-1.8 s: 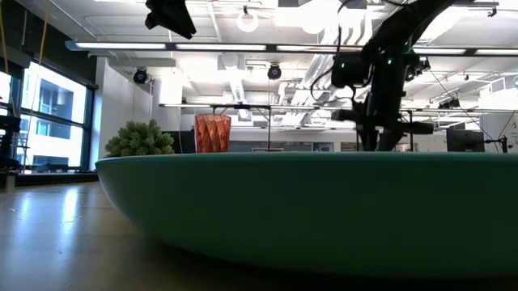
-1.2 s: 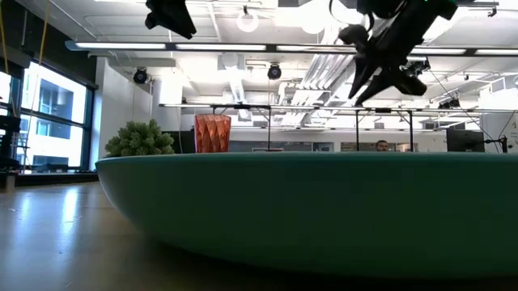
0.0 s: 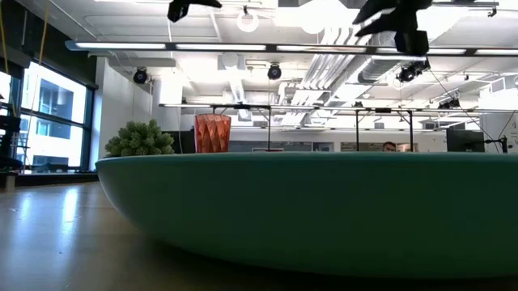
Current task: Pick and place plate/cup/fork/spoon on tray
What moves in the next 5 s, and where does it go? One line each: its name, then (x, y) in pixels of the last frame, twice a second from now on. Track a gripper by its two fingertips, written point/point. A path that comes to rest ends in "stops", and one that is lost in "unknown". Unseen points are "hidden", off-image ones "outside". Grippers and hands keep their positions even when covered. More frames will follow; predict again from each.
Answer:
green plate: (364, 213) (364, 213) (364, 213) (364, 213) (364, 213) (364, 213) (364, 213) (364, 213) (368, 214) (372, 215) (376, 215)
robot's left gripper: (222, 6)/outside outside outside outside (249, 21)/(256, 8) (257, 79)/(266, 70) (253, 126)/(261, 121) (250, 140)/(257, 135) (237, 156)/(244, 153) (236, 167)/(242, 164) (236, 179)/(242, 178)
robot's right gripper: (353, 27)/(355, 34) outside/(371, 1) outside outside/(372, 2) (371, 3)/(372, 10) (378, 16)/(379, 22) (382, 22)/(383, 28) (382, 25)/(383, 31) stops

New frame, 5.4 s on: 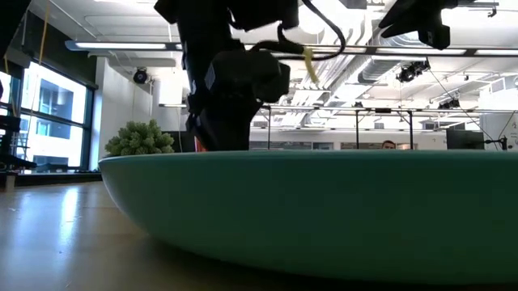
green plate: (376, 215) (360, 211) (356, 226) (403, 167) (372, 124) (342, 138) (319, 150) (297, 159) (288, 160) (288, 161) (292, 165)
robot's left gripper: (234, 184)/(240, 183) (233, 191)/(235, 191) (236, 187)/(237, 187) (273, 154)/(273, 154) (275, 139)/(275, 139) (266, 137)/(266, 137) (250, 143)/(251, 143) (241, 145)/(241, 145) (232, 146)/(233, 146) stops

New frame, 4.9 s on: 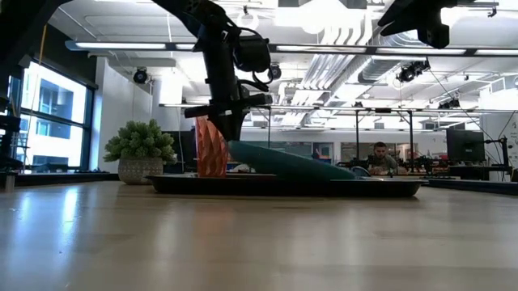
green plate: (292, 163) (291, 173) (291, 175) (291, 175) (291, 175) (291, 175) (287, 175) (281, 175) stops
robot's left gripper: (233, 146)/(236, 146) (233, 146)/(237, 146) (239, 125)/(242, 125) (234, 49)/(237, 47) (214, 31)/(216, 29) (207, 38)/(209, 37) stops
robot's right gripper: (380, 28)/(381, 34) (380, 28)/(381, 34) (380, 39)/(383, 45) (373, 88)/(377, 91) (371, 130)/(376, 133) (364, 163)/(370, 165) (356, 175)/(362, 176) (344, 171)/(350, 173) (347, 165)/(353, 167) (354, 111)/(360, 115) (434, 105)/(444, 109)

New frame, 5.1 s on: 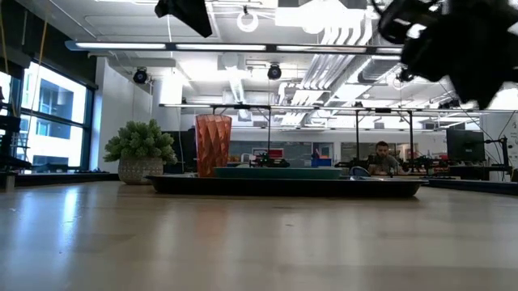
robot's right gripper: (471, 105)/(482, 108) outside outside outside outside outside outside outside outside outside outside

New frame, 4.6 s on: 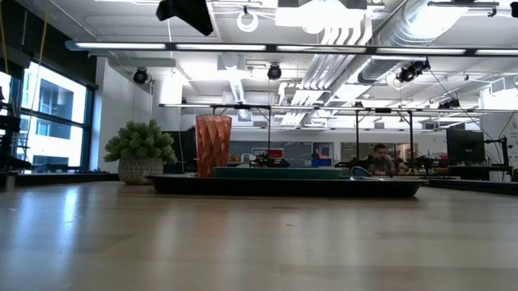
fork with wooden handle: hidden hidden hidden hidden hidden hidden hidden hidden hidden (497, 98) (434, 86)
robot's right gripper: outside outside outside outside outside outside outside outside outside (494, 103)/(495, 103) (420, 90)/(421, 91)

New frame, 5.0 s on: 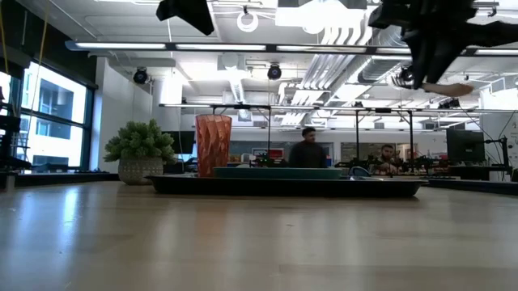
fork with wooden handle: (434, 86) (388, 96) (356, 97) (347, 91) (358, 111) (361, 138) (360, 151) (359, 164) (358, 171) (359, 178) (359, 179)
robot's right gripper: (420, 90)/(421, 91) (383, 96)/(384, 96) (347, 92)/(348, 92) (341, 87)/(341, 87) (352, 110)/(353, 110) (357, 137)/(358, 137) (349, 157)/(349, 157) (353, 163)/(353, 163) (352, 172)/(352, 172) (354, 180)/(354, 180) (352, 180)/(356, 180)

